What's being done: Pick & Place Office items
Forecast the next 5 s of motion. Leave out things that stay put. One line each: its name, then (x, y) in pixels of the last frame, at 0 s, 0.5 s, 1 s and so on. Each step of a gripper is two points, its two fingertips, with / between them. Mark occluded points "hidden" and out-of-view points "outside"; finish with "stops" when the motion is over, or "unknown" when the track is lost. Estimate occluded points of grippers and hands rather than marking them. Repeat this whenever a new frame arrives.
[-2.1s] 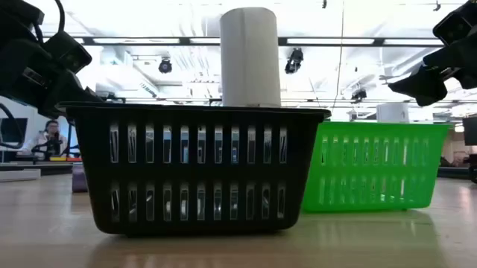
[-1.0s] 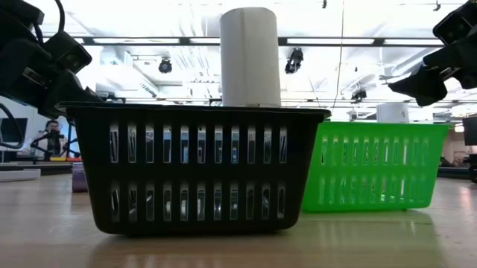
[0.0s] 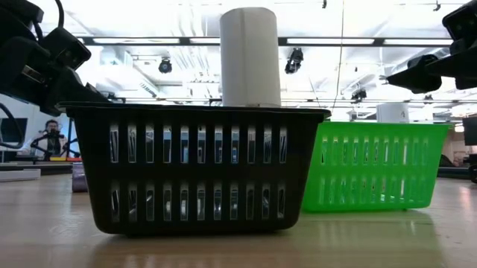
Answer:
robot's left gripper: (123, 113)/(119, 110) (126, 102)/(123, 97) (133, 79)/(130, 73) (137, 81)/(138, 77) (137, 80)/(138, 77) (138, 77)/(138, 72) (148, 13)/(146, 7) (157, 5)/outside outside outside outside
robot's right gripper: (425, 72)/(387, 83) (420, 45)/(387, 79) (419, 43)/(386, 76) (418, 42)/(386, 75) (417, 7)/(383, 51) outside/(386, 47) (417, 13)/(390, 66) (396, 53)/(408, 76) (393, 117)/(407, 109) (359, 151)/(380, 149) (358, 174)/(383, 173)

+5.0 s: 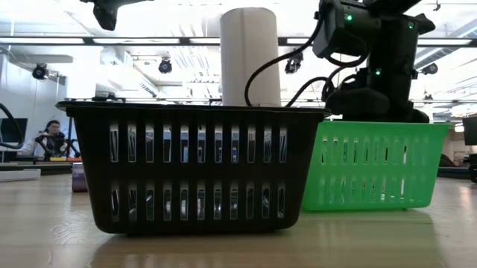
white power adapter: hidden hidden hidden hidden (351, 57) (335, 37) hidden hidden hidden hidden hidden
robot's left gripper: outside outside outside outside outside outside outside outside outside outside (158, 12)/(157, 8)
robot's right gripper: (358, 174)/(383, 173) (367, 184)/(393, 181) (359, 180)/(368, 180) (380, 167)/(386, 164) (360, 92)/(365, 97) (315, 7)/(311, 20) (322, 78)/(317, 90) (325, 137)/(323, 143) (317, 136)/(317, 148) (309, 109)/(300, 124) (330, 58)/(326, 62)

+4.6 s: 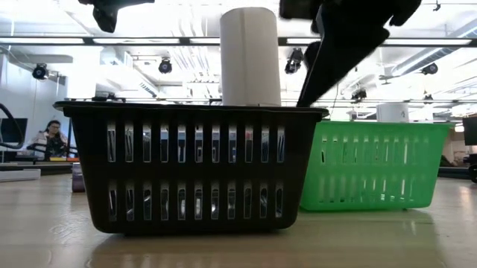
robot's left gripper: outside (159, 17)/(159, 13) (178, 86)/(180, 83) (188, 113)/(195, 107) (190, 133)/(201, 128) (200, 143)/(213, 137) (207, 143)/(221, 137) (209, 155)/(222, 150) (207, 168)/(220, 165) (213, 168)/(227, 164) (214, 167)/(225, 165)
robot's right gripper: (309, 99)/(301, 108) (327, 54)/(326, 57) (324, 17)/(332, 25) (337, 21)/(341, 28) (342, 16)/(346, 26) stops

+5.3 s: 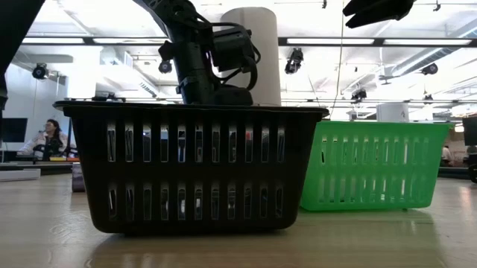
teal digital timer: hidden hidden (241, 102) (232, 70) (208, 30) (204, 67) (205, 97) (202, 137) (195, 189) (193, 199) (193, 199)
robot's left gripper: (217, 167)/(222, 166) (211, 172)/(213, 171) (228, 127)/(230, 126) (226, 64)/(227, 60) (194, 25)/(195, 18) (194, 69)/(195, 63) (195, 100)/(196, 96) (194, 104)/(197, 93) (191, 106)/(195, 94) (127, 130)/(126, 128) (141, 129)/(140, 129)

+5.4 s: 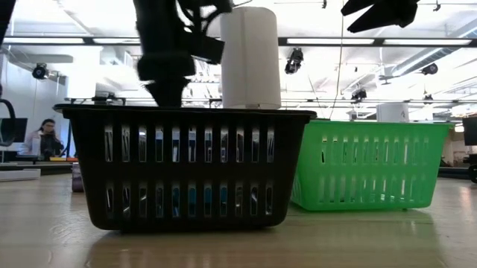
robot's left gripper: (181, 126)/(182, 129) (215, 130)/(219, 126) (237, 122)/(244, 116) (246, 136)/(254, 132) (259, 162)/(266, 162) (256, 170)/(262, 172) (257, 170)/(264, 172) (258, 177)/(266, 179) (258, 181)/(262, 182) (257, 181)/(261, 182) (270, 132)/(273, 132)
robot's right gripper: (342, 15)/(347, 32) (344, 23)/(349, 38) stops

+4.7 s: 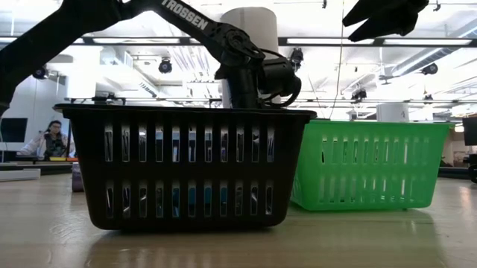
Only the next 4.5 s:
white rectangular box: hidden (277, 100) (254, 54) (225, 20) (217, 10) (219, 20) (191, 34) (173, 44) (188, 55) (202, 66)
robot's left gripper: (259, 172)/(262, 174) (276, 102)/(280, 101) (257, 61)/(260, 55) (222, 12)/outside (227, 1)/outside (225, 31)/(229, 6) (197, 52)/(199, 27) (175, 61)/(175, 34) (183, 100)/(184, 75) (214, 83)/(217, 55)

